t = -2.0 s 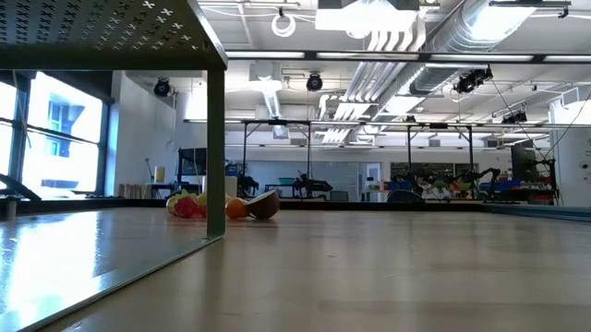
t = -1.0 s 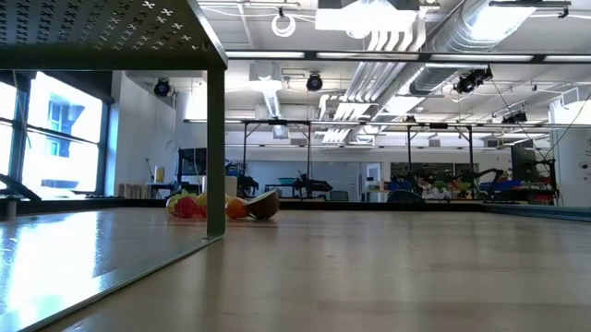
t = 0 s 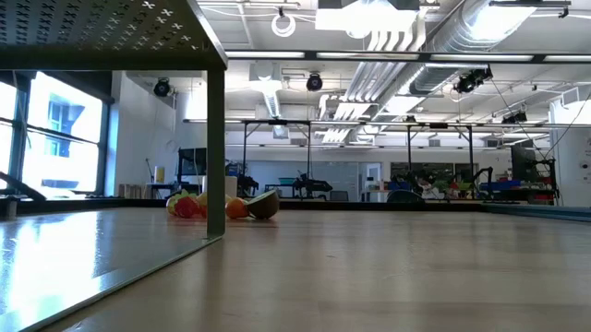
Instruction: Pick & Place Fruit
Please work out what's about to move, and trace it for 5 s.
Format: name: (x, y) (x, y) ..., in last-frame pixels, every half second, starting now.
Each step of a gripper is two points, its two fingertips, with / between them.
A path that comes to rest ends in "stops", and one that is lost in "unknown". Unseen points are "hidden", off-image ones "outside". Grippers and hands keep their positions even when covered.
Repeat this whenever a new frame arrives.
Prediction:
robot's left gripper: outside outside outside outside outside outside outside outside outside outside (203, 3)/outside
robot's right gripper: outside outside outside outside outside outside outside outside (301, 42)/(308, 58) (307, 123)/(310, 130) (301, 113)/(301, 119)

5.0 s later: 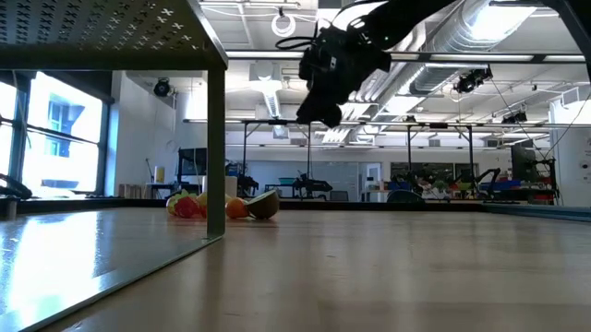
brown halved toy fruit: (263, 205) (263, 205) (263, 205) (269, 205) (296, 205) (320, 206) stops
robot's left gripper: (203, 3)/outside (194, 19)/(199, 12) (194, 19)/(199, 12) (194, 19)/(199, 12) (195, 19)/(199, 12) (195, 20)/(199, 12) (193, 21)/(198, 14) stops
robot's right gripper: (301, 113)/(301, 119) (291, 119)/(291, 120) (260, 169)/(260, 170) (252, 182)/(252, 182) (284, 201)/(284, 201) (284, 146)/(284, 146) (322, 114)/(322, 114) (317, 120)/(313, 125) (314, 134)/(310, 144) (327, 188)/(322, 191) (320, 212)/(315, 212)

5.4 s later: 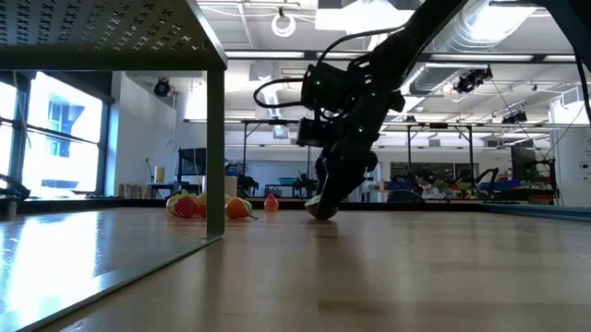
brown halved toy fruit: (321, 206) (321, 206) (322, 131) (322, 57) (319, 5) hidden hidden (317, 1) stops
robot's left gripper: (191, 24)/(196, 17) (191, 24)/(196, 17) (193, 22)/(197, 15) (210, 12)/(214, 4) (246, 17)/(251, 8) outside outside (305, 6)/outside (315, 18)/outside (326, 6)/outside outside
robot's right gripper: (318, 212)/(314, 212) (318, 212)/(315, 212) (313, 179)/(311, 181) (304, 65)/(309, 70) outside/(315, 6) outside outside stops

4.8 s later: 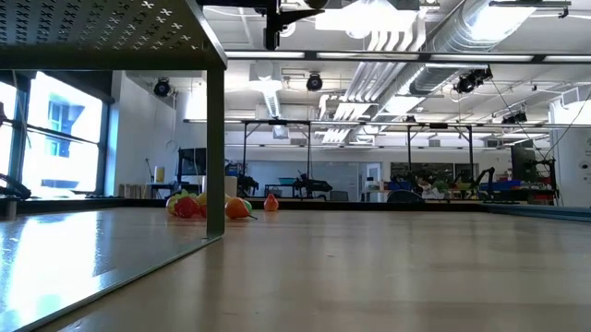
robot's left gripper: (326, 4)/outside outside outside outside outside outside outside outside outside outside outside
robot's right gripper: outside outside outside outside outside outside outside outside outside outside/(355, 9) (340, 9)/(352, 19)

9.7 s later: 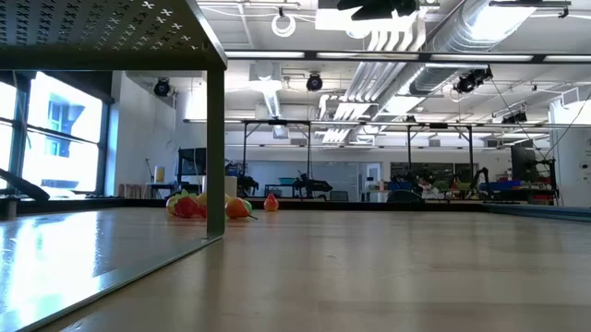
robot's left gripper: outside outside outside outside outside outside outside outside (167, 4)/outside (192, 58)/(208, 41) (217, 105)/(239, 91)
robot's right gripper: (339, 8)/(351, 19) (339, 8)/(351, 19) (339, 8)/(351, 19) (339, 8)/(351, 19) (339, 8)/(351, 19) (338, 5)/(349, 17) outside/(339, 4) outside/(341, 8) (341, 18)/(359, 33) (349, 29)/(366, 40) (356, 39)/(372, 51)

